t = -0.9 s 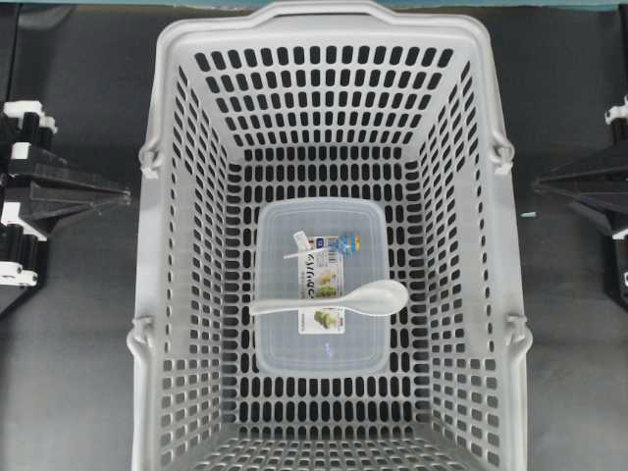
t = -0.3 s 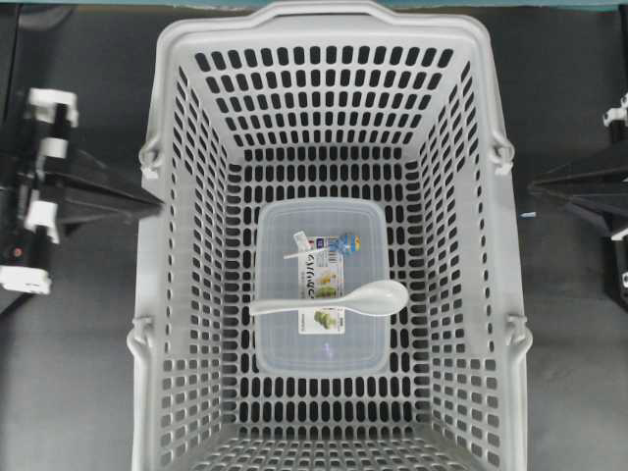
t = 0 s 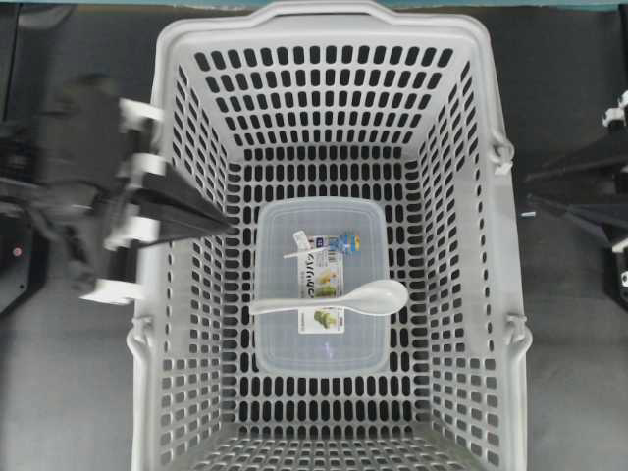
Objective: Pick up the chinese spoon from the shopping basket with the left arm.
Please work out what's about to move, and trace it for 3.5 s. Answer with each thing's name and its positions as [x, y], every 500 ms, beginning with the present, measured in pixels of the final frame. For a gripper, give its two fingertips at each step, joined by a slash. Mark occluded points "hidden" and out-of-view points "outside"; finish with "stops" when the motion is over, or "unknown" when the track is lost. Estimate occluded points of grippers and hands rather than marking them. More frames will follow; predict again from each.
white chinese spoon: [336, 300] [336, 300] [336, 300] [336, 300] [339, 298] [348, 287] [357, 272] [357, 271]
robot's left gripper: [235, 224]/[234, 232] [321, 239]/[314, 318] [338, 267]/[333, 334] [329, 273]/[323, 335] [328, 296]/[327, 310] [342, 272]/[341, 290] [347, 258]/[347, 278] [345, 258]/[345, 278]
robot's right gripper: [533, 207]/[531, 164] [533, 227]/[529, 146] [533, 227]/[529, 146] [533, 223]/[530, 143] stops

